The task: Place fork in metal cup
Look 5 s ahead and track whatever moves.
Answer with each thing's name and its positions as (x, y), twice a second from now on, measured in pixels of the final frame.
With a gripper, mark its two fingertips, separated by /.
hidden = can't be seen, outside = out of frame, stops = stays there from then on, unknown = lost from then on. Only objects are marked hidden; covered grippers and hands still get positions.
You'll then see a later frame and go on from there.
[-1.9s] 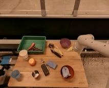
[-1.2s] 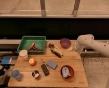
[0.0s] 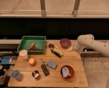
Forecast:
robot's right gripper: (69, 51)/(79, 54) (69, 51)/(79, 54) (63, 52)/(74, 53) (56, 53)/(66, 52) (48, 54)/(58, 51) (48, 54)/(58, 52) (48, 55)/(57, 53) (44, 56)/(53, 53) (42, 57)/(51, 54) (42, 58)/(51, 54) (40, 58)/(49, 54)

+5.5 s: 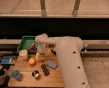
metal fork: (45, 64) (45, 64) (45, 64) (45, 64) (45, 64) (45, 65) (45, 65) (47, 61) (47, 58) (46, 56) (46, 54)
dark rectangular eraser: (45, 70) (45, 70) (45, 70) (45, 70) (45, 70) (44, 70) (43, 71) stops
robot's right gripper: (38, 59)/(46, 55) (37, 60)/(46, 56) (38, 61)/(47, 56) (38, 61)/(46, 57) (40, 60)/(43, 58) (41, 59)/(42, 59) (42, 58)/(43, 58) (47, 52)/(48, 52) (49, 50)/(49, 50) (49, 50)/(50, 49) (50, 49)/(51, 49)

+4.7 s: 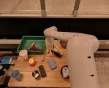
metal fork: (46, 55) (47, 54) (47, 53) (46, 51) (45, 50) (43, 48) (38, 48) (36, 51) (37, 54) (37, 58) (36, 62)
robot's right gripper: (50, 50)/(50, 49) (50, 49)/(51, 49) (50, 48)/(51, 47) (49, 46)/(50, 45) (48, 44)/(48, 43) (45, 42)/(46, 42) (39, 43)/(40, 42) (37, 45)/(37, 44) (38, 48)/(39, 47) (38, 52)/(38, 51) (36, 55)/(37, 55)

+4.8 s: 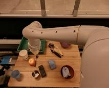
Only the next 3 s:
metal fork: (36, 60) (36, 64) (36, 65) (36, 67) (36, 67) (37, 68) (37, 68)
robot's right gripper: (37, 54)/(37, 53) (36, 57)/(37, 56) (37, 59)/(37, 58) (37, 61)/(38, 60) (38, 61)/(39, 61) (38, 62)/(39, 61) (39, 63)/(39, 62)

